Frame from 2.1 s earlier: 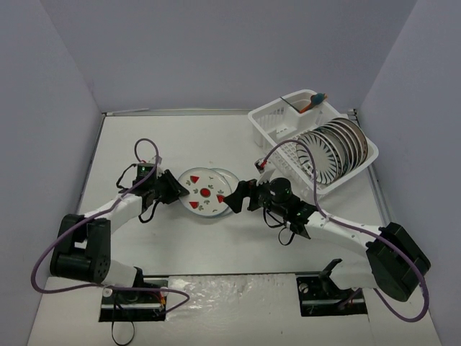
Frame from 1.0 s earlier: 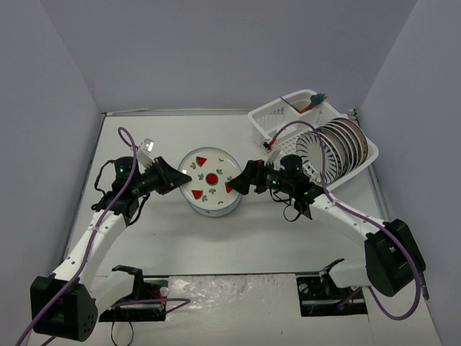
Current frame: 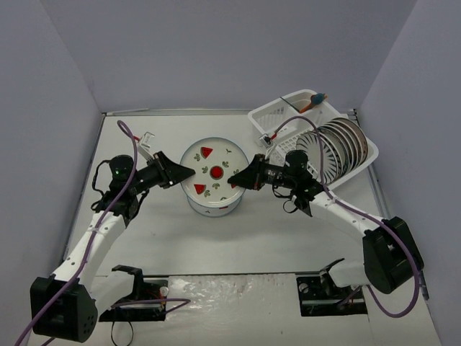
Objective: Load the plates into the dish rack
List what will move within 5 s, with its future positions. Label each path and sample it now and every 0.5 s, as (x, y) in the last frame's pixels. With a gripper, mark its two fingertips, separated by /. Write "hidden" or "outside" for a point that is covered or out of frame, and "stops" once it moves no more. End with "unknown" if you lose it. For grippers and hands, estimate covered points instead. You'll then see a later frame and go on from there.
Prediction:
watermelon-patterned plate: (215, 172) (254, 152) (291, 145) (308, 149) (312, 157) (311, 160) stops
robot's left gripper: (192, 171)/(194, 170) (168, 179)/(188, 173) (143, 193)/(170, 189) (140, 194)/(167, 191) (140, 194)/(166, 191) (140, 194)/(166, 191) (141, 195)/(167, 192) (144, 196)/(170, 194) (171, 205)/(191, 197) (185, 204)/(197, 198) (193, 200)/(195, 199)
robot's right gripper: (229, 180)/(230, 179) (261, 167)/(264, 166) (318, 144)/(322, 142) (322, 152)/(325, 150) (325, 158)/(328, 156) (323, 162)/(326, 160) (317, 165)/(325, 161) (316, 154)/(336, 147) (290, 146)/(315, 137) (259, 176)/(275, 165) (250, 186)/(264, 179)

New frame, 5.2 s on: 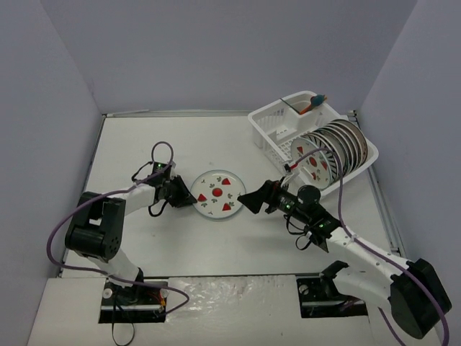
watermelon-patterned plate: (218, 194) (216, 194) (214, 196) (212, 202) (216, 195) (244, 164) (300, 138) (304, 155) (302, 161) (302, 165) (302, 165)
robot's left gripper: (194, 201)/(195, 200) (192, 199)/(193, 198) (191, 203)/(192, 202) (189, 211)/(190, 210) (187, 224)/(191, 219) (156, 196)/(179, 186) (133, 196)/(161, 193) (128, 197)/(157, 195) (127, 198)/(156, 195) stops
robot's right gripper: (238, 196)/(253, 192) (228, 207)/(244, 214) (224, 204)/(236, 215) (222, 202)/(227, 211) (228, 208)/(229, 209) (271, 151)/(274, 151) (315, 139)/(318, 137) (311, 147)/(314, 144) (307, 156)/(309, 154) (303, 157)/(314, 150) (312, 142)/(345, 134)

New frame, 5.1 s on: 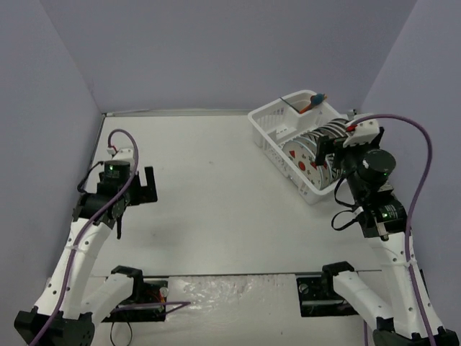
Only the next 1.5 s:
robot's left gripper: (123, 194)/(152, 191) (82, 188)/(118, 181) (94, 212)/(126, 204) (99, 211)/(131, 203)
robot's right gripper: (318, 139)/(353, 134) (368, 172)/(410, 175) (372, 189)/(413, 196) (370, 191)/(410, 198)

